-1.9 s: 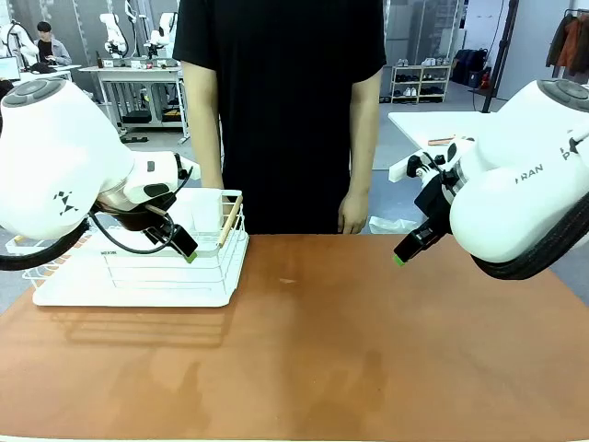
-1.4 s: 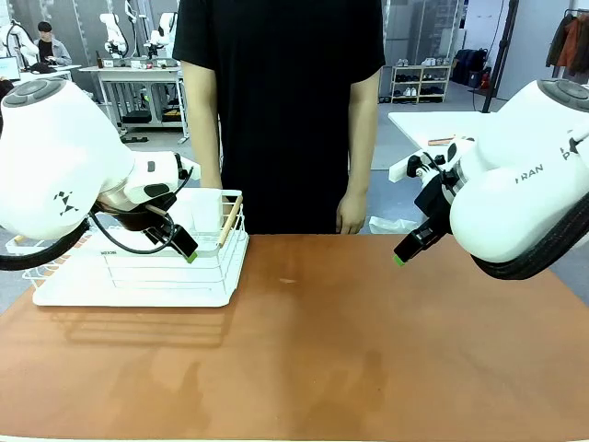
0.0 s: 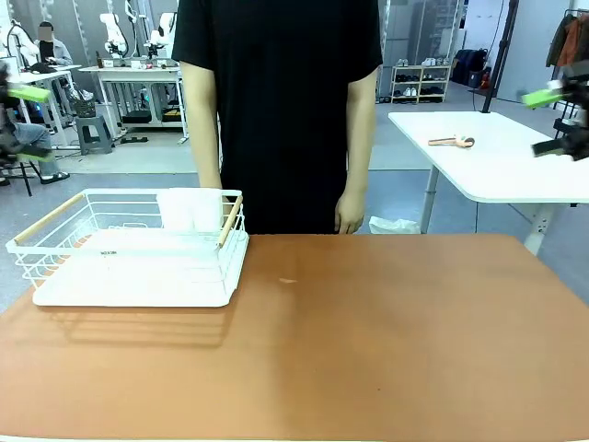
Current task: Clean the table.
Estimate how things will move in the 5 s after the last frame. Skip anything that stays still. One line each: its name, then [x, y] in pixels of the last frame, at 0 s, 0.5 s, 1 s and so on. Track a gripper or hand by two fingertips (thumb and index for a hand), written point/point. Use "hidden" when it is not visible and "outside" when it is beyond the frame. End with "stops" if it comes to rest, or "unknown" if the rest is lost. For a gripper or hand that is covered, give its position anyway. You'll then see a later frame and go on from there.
lint roller with pink handle: [455, 141] [455, 141] [455, 141] [455, 141] [455, 141] [464, 128] [430, 132] [339, 135] [293, 134] [327, 143] [376, 153]
hand on the left: [225, 217]/[218, 231] [224, 217]/[217, 231] [228, 214]/[222, 229] [298, 222]/[292, 232] [353, 207]/[347, 217] [340, 205]/[334, 216] [335, 186]/[337, 197] [307, 146]/[311, 156] [282, 121]/[288, 133] [264, 144]/[267, 156] [246, 177]/[245, 190]
hand on the right: [337, 229]/[342, 235] [335, 223]/[339, 231] [331, 206]/[337, 214] [389, 180]/[392, 190] [424, 146]/[439, 149] [442, 130]/[460, 130] [416, 129]/[427, 136] [344, 128]/[345, 140] [309, 119]/[301, 135] [342, 127]/[340, 142] [389, 141]/[395, 152]
robot's left gripper: [44, 106]/[51, 159] outside outside outside stops
robot's right gripper: [533, 150]/[528, 104] outside outside stops

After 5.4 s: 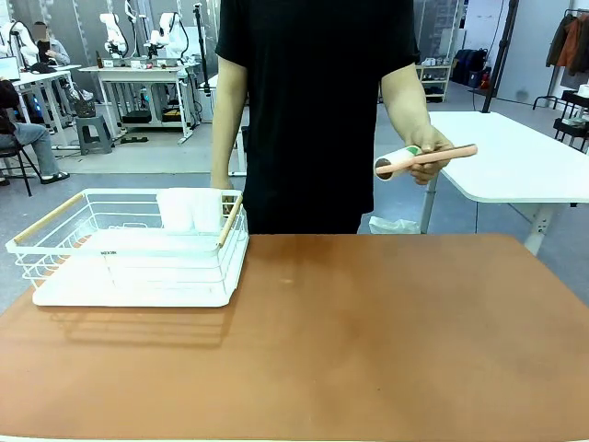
lint roller with pink handle: [416, 161] [427, 165] [437, 169] [435, 170] [438, 172] [441, 173] [443, 174] stops
hand on the left: [232, 203]/[227, 216] [230, 204]/[225, 218] [228, 205]/[224, 220] [218, 208]/[213, 222] [217, 208]/[211, 222] [218, 208]/[213, 222] [220, 209]/[215, 223] [222, 209]/[216, 223] [222, 209]/[216, 223] [222, 209]/[216, 223] [216, 210]/[211, 224]
hand on the right: [427, 151]/[440, 160] [439, 155]/[450, 165] [451, 158]/[461, 169] [448, 157]/[459, 168] [451, 161]/[463, 171] [455, 162]/[466, 172] [457, 163]/[467, 173] [457, 165]/[467, 174] [457, 164]/[466, 177] [457, 163]/[464, 181] [361, 206]/[351, 220]
robot's right gripper: outside outside outside/[581, 126] [530, 175]/[514, 122] [500, 176]/[487, 125] [479, 193]/[463, 144] [479, 192]/[463, 147] [466, 177]/[462, 165] stops

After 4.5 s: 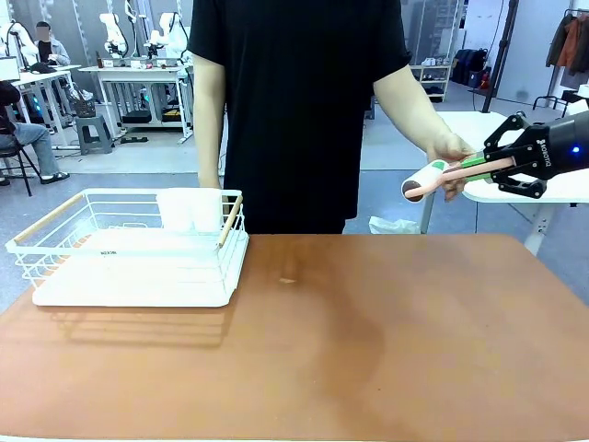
white wire dish rack: [134, 249] [134, 249] [134, 249] [134, 249] [134, 245] [198, 201] [268, 169] [282, 168] [273, 163] [254, 151] [261, 146]
lint roller with pink handle: [445, 178] [445, 178] [445, 178] [445, 178] [445, 178] [445, 178] [445, 178] [445, 178] [445, 178] [421, 174] [363, 195]
hand on the left: [222, 209]/[216, 223] [216, 210]/[211, 224] [189, 204]/[181, 218] [81, 206]/[72, 230] [97, 201]/[80, 231] [145, 164]/[128, 196] [198, 149]/[182, 179] [214, 151]/[198, 178] [213, 148]/[197, 172] [195, 138]/[184, 163] [203, 134]/[192, 159]
hand on the right: [457, 163]/[464, 181] [361, 206]/[351, 220] [315, 219]/[315, 229] [246, 229]/[254, 254] [239, 224]/[247, 255] [300, 186]/[309, 220] [352, 162]/[368, 188] [356, 164]/[372, 187] [344, 161]/[355, 184] [320, 146]/[330, 169] [325, 141]/[336, 163]
robot's right gripper: [468, 176]/[464, 166] [468, 176]/[464, 166] [468, 176]/[464, 166] [468, 176]/[464, 166] [468, 176]/[464, 166] [468, 176]/[464, 166] [468, 176]/[464, 166] [468, 176]/[464, 166] [468, 176]/[464, 166] [457, 170]/[451, 160] [377, 180]/[370, 173]

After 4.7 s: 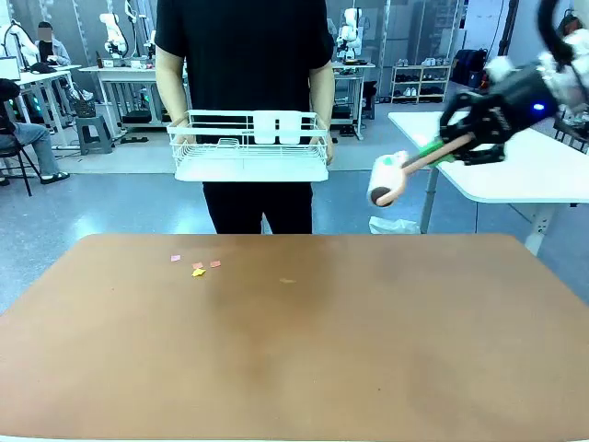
white wire dish rack: [250, 146] [269, 146] [275, 147] [277, 148] stops
lint roller with pink handle: [407, 172] [334, 210] [335, 211] [320, 219] [292, 231] [251, 244] [241, 246] [231, 250] [212, 252] [190, 254] [168, 256]
hand on the left: [190, 134]/[181, 159] [212, 134]/[199, 159] [219, 134]/[207, 160] [220, 135]/[208, 161] [220, 135]/[208, 162] [220, 135]/[208, 163] [221, 135]/[209, 163] stops
hand on the right: [313, 141]/[325, 164] [332, 141]/[343, 163] [341, 142]/[350, 164] stops
robot's right gripper: [437, 163]/[431, 154] [353, 198]/[346, 192] [352, 200]/[345, 194] [351, 202]/[345, 196] [310, 224]/[303, 219] [268, 235]/[262, 230] [257, 234]/[250, 229] [250, 241]/[244, 236] [214, 247]/[208, 242] [183, 252]/[176, 246] [181, 252]/[174, 246]

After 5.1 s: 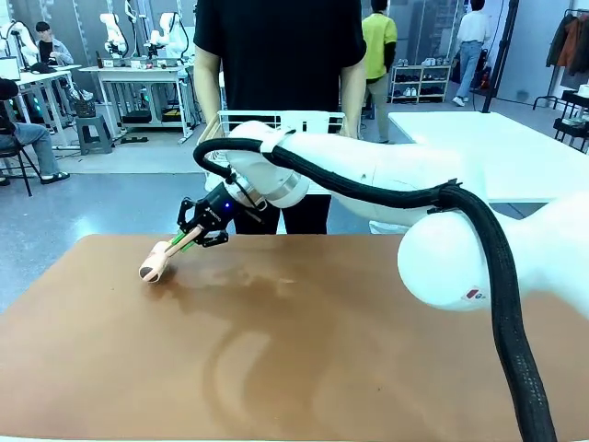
white wire dish rack: [280, 152] [281, 152] [283, 152] [284, 152] [286, 153] [288, 155] [289, 159] [290, 169] [288, 200] [286, 230] [285, 249]
lint roller with pink handle: [164, 256] [238, 231] [312, 205] [381, 242] [451, 278] [493, 300] stops
hand on the left: [224, 137]/[213, 165] [225, 137]/[214, 165] [226, 137]/[216, 166] [227, 137]/[217, 166] [229, 137]/[218, 166] [229, 139]/[218, 167] [230, 142]/[219, 170] [228, 150]/[217, 178] [215, 177]/[205, 205] [202, 205]/[192, 231] [205, 218]/[198, 241]
hand on the right: [341, 144]/[352, 166] [345, 144]/[355, 166] [348, 144]/[358, 166] [349, 143]/[359, 166] [350, 143]/[361, 166] [352, 144]/[363, 167] [355, 146]/[366, 169] [360, 153]/[370, 176] [369, 180]/[378, 205] [378, 207]/[387, 233] [381, 222]/[388, 244]
robot's right gripper: [180, 252]/[173, 246] [210, 194]/[202, 188] [307, 186]/[297, 185] [435, 224]/[422, 225] [513, 280]/[499, 279] stops

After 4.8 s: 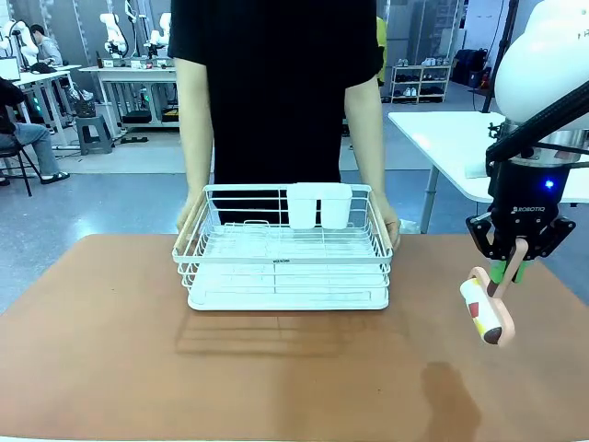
lint roller with pink handle: [493, 299] [493, 299] [493, 299] [491, 297] [485, 287] [475, 258] [468, 259] [468, 280] [469, 283] [470, 287] [470, 298]
pink paper scrap: hidden hidden hidden hidden hidden [496, 272] [487, 273] [486, 295] [485, 301] [485, 302] hidden
yellow paper scrap: [480, 328] [480, 328] [480, 328] [475, 325] [470, 311] [469, 270] [458, 266] [457, 287] [457, 289] stops
hand on the left: [194, 221]/[185, 247] [222, 215]/[217, 232] [240, 213]/[237, 226] [233, 215]/[228, 229] [225, 216]/[219, 229] [238, 218]/[233, 229] [231, 218]/[226, 230] [236, 218]/[230, 230] [235, 218]/[230, 230] stops
hand on the right: [384, 224]/[392, 250] [378, 219]/[383, 235] [371, 217]/[374, 227] [357, 217]/[359, 228] [342, 214]/[345, 226] [343, 214]/[346, 226] [345, 216]/[348, 228] [346, 216]/[349, 228] [346, 216]/[349, 228] stops
robot's right gripper: [512, 280]/[498, 280] [512, 280]/[498, 280] [512, 280]/[498, 280] [512, 280]/[498, 280] [507, 274]/[492, 272] [491, 242]/[481, 234] [477, 250]/[473, 241] [476, 270]/[473, 262] [481, 276]/[472, 255] [485, 281]/[475, 254] [507, 285]/[489, 249]

